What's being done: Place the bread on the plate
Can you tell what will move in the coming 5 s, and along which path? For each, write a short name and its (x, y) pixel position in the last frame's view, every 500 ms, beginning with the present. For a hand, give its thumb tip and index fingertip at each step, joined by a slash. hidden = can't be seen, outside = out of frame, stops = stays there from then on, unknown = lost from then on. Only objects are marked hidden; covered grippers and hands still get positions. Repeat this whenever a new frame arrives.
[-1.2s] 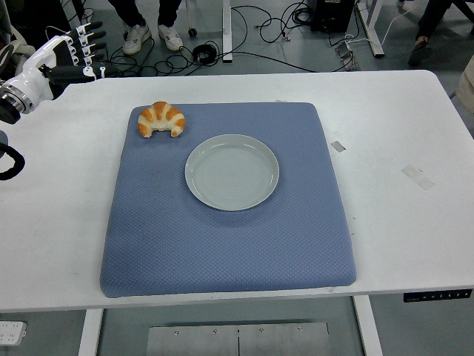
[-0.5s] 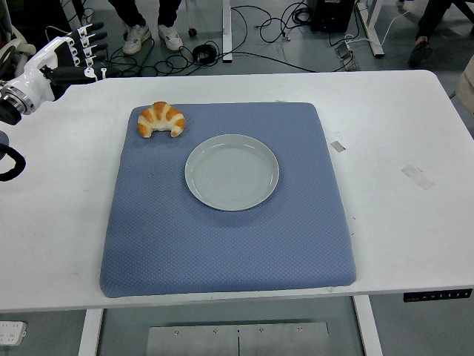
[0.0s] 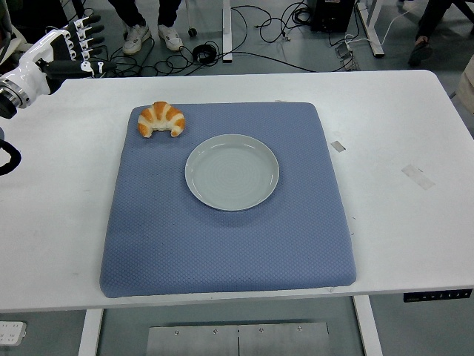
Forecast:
croissant bread: (161, 119) (161, 119) (161, 119) (161, 119) (161, 119) (161, 119) (161, 119) (162, 119) (163, 119) (164, 121) (167, 128)
five-fingered robot hand: (116, 66)/(101, 18) (126, 72)/(117, 17) (134, 88)/(139, 30) (140, 105)/(153, 50) (144, 113)/(155, 60) (151, 133)/(160, 84) (153, 140)/(163, 98) (157, 137)/(165, 98) (162, 133)/(168, 95) (163, 133)/(170, 101) (165, 141)/(175, 111)

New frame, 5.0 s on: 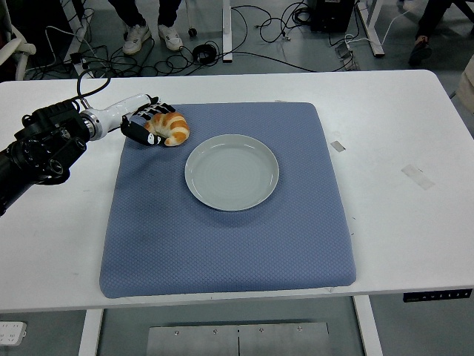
croissant bread: (167, 128) (170, 128) (173, 117) (190, 102) (222, 107) (251, 133) (239, 153) (224, 164) (215, 169) (211, 172) (211, 172)
five-fingered robot hand: (165, 141)/(175, 111) (166, 137)/(175, 111) (168, 123)/(177, 101) (185, 107)/(196, 86) (216, 111)/(229, 91) (244, 136)/(259, 117) (233, 153)/(248, 138) (220, 160)/(236, 144) (212, 161)/(235, 128) (201, 131)/(223, 79) (167, 76)/(172, 23)

